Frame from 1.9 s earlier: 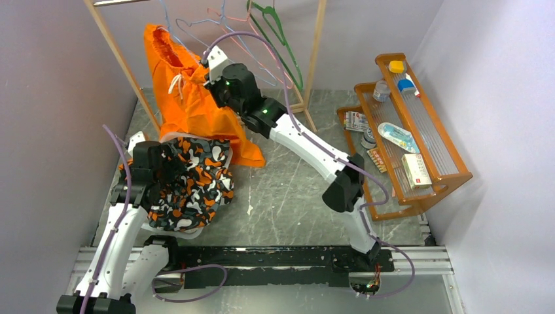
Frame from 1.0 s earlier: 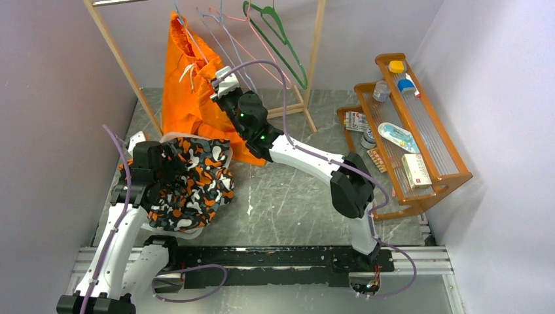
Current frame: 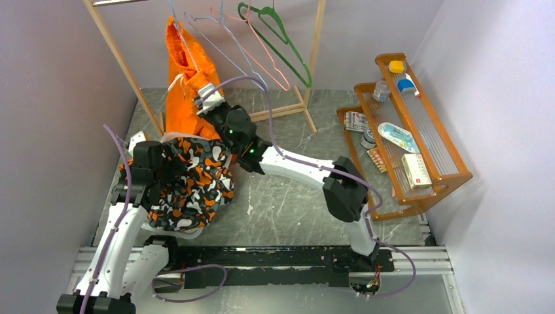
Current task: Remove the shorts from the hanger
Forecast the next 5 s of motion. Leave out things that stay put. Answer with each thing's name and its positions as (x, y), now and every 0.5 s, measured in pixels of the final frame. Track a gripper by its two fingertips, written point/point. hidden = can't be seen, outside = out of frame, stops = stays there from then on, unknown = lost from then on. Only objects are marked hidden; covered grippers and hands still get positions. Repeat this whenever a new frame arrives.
orange shorts: (194, 99) (197, 103) (199, 104) (200, 104) (200, 104) (202, 102) (204, 94) (205, 81) (214, 90) (232, 116) (247, 138)
light blue wire hanger: (186, 50) (184, 45) (185, 45) (185, 45) (182, 44) (178, 42) (176, 36) (178, 35) (191, 53) (226, 95) (257, 132)
robot's left gripper: (160, 178)/(181, 164) (160, 146)/(181, 131) (177, 93)/(193, 78) (189, 85)/(204, 69) (191, 90)/(208, 74) (200, 82)/(202, 81) (206, 79)/(207, 78) (199, 73)/(201, 72) (212, 83)/(214, 83) (244, 126)/(246, 125) (277, 185)/(279, 185)
robot's right gripper: (204, 92)/(209, 89) (203, 108)/(220, 97) (222, 108)/(236, 100) (211, 112)/(220, 105) (206, 115)/(213, 108) (204, 120)/(209, 114) (225, 128)/(232, 120) (232, 127)/(241, 120) (242, 126)/(254, 119) (262, 132)/(277, 125) (274, 139)/(290, 136)

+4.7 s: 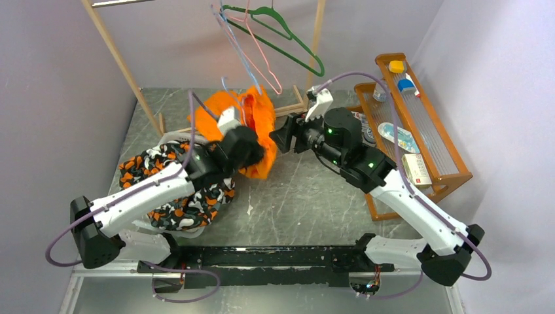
orange shorts: (240, 128) (250, 144) (258, 153) (263, 154) (277, 159) (283, 168) (284, 174) (283, 175) (279, 174) stops
light blue wire hanger: (241, 113) (266, 142) (284, 158) (300, 160) (303, 162) (293, 166) (291, 165) (287, 164) (278, 161) (274, 160) (271, 158)
light blue wire hanger: (234, 47) (226, 44) (228, 47) (224, 49) (224, 49) (227, 47) (222, 49) stops
robot's left gripper: (262, 150)/(264, 149) (282, 188)/(284, 188) (291, 195)/(293, 196) (284, 194)/(303, 198) (260, 182)/(280, 183) (259, 151)/(280, 153) (260, 149)/(270, 149) (265, 148)/(265, 148) (246, 139)/(247, 139) (242, 132)/(243, 132) (238, 131)/(239, 131)
robot's right gripper: (271, 133)/(286, 128) (272, 149)/(289, 149) (271, 163)/(283, 164) (293, 159)/(293, 159) (300, 159)/(300, 159) (291, 173)/(291, 173) (288, 185)/(288, 185) (290, 189)/(290, 189) (292, 191)/(292, 191) (287, 196)/(287, 196) (283, 194)/(283, 194)

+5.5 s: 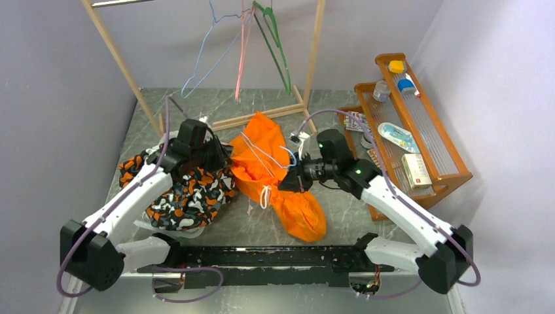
orange shorts: (276, 176) (277, 175) (276, 177) (279, 177) (281, 178) (284, 177) (283, 179) (288, 179) stops
light blue wire hanger: (269, 160) (289, 160) (295, 163) (307, 148) (319, 133) (330, 117) (334, 132) (329, 156) (290, 171) (271, 166) (265, 164)
robot's left gripper: (231, 164)/(233, 163) (249, 178)/(262, 177) (276, 194)/(290, 194) (280, 216)/(290, 216) (282, 220)/(291, 221) (279, 210)/(289, 212) (265, 198)/(276, 198) (247, 187)/(261, 185) (232, 167)/(249, 159) (243, 163)/(254, 155) (247, 156)/(248, 155)
robot's right gripper: (279, 187)/(279, 187) (281, 172)/(281, 172) (283, 174)/(283, 174) (294, 167)/(294, 167) (310, 151)/(310, 151) (320, 137)/(320, 137) (317, 141)/(317, 141) (316, 162)/(316, 162) (278, 188)/(278, 188) (270, 181)/(270, 181) (262, 179)/(263, 178)

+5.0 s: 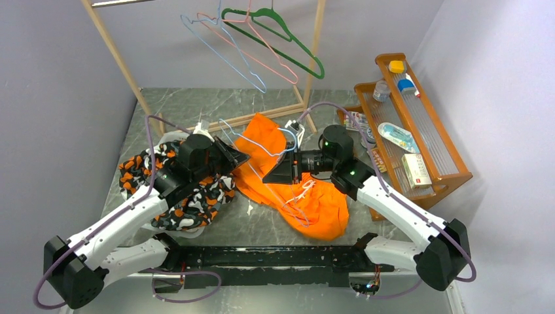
light blue wire hanger: (266, 165) (247, 146) (239, 144) (232, 142) (229, 138) (221, 105) (213, 73) (206, 53) (202, 50) (197, 47) (195, 46)
robot's left gripper: (248, 156)/(248, 156) (227, 145)/(227, 145) (214, 145)/(214, 145) (213, 145)/(213, 144) (209, 150)/(210, 144) (201, 163)/(209, 144) (205, 172)/(218, 154) (212, 176)/(227, 158) (213, 174)/(228, 157) (213, 170)/(229, 154) (217, 170)/(233, 155)
robot's right gripper: (263, 180)/(263, 179) (276, 173)/(286, 161) (286, 190)/(293, 180) (285, 187)/(286, 185) (281, 185)/(281, 185) (279, 160)/(279, 160) (247, 128)/(247, 128) (234, 104)/(234, 104) (224, 101)/(224, 101) (224, 101)/(224, 101) (219, 110)/(233, 103)

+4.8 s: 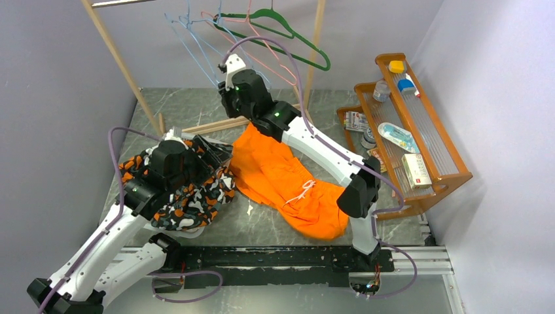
robot's left gripper: (214, 170)/(230, 155) (229, 171)/(245, 159) (266, 186)/(287, 181) (277, 185)/(298, 180) (276, 188)/(297, 180) (281, 195)/(303, 189) (280, 199)/(304, 196) (289, 200)/(312, 200) (283, 209)/(303, 209) (288, 209)/(307, 210) (292, 211)/(294, 211)
robot's right gripper: (223, 102)/(227, 100) (252, 133)/(272, 122) (317, 176)/(341, 185) (326, 190)/(342, 202) (295, 208)/(297, 209) (292, 225)/(294, 225) (292, 224)/(294, 223) (289, 218)/(293, 217) (293, 212)/(299, 211) (316, 187)/(329, 194) (334, 177)/(348, 188)

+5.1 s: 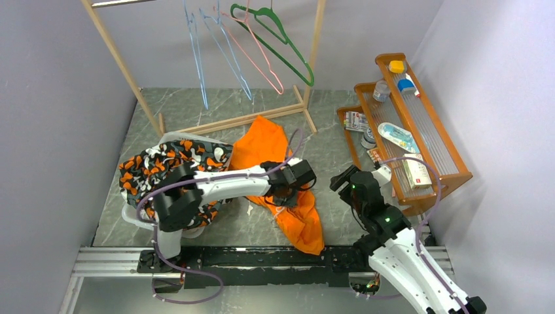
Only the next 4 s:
orange shorts: (278, 183) (242, 160) (221, 174) (225, 176) (229, 172) (235, 166) (231, 153) (206, 155) (183, 174)
robot's left gripper: (288, 205)/(290, 205) (218, 142)/(220, 142) (183, 141)/(185, 140) (184, 154)/(186, 153) (220, 146)/(222, 146) (239, 153)/(241, 153) (234, 150)/(236, 150) (187, 139)/(190, 138) (150, 144)/(152, 143)
robot's right gripper: (334, 178)/(348, 189) (326, 179)/(340, 189) (285, 183)/(299, 187) (242, 197)/(255, 183) (231, 187)/(239, 162) (239, 149)/(239, 149) (263, 127)/(263, 127) (193, 140)/(193, 140) (149, 164)/(149, 164)

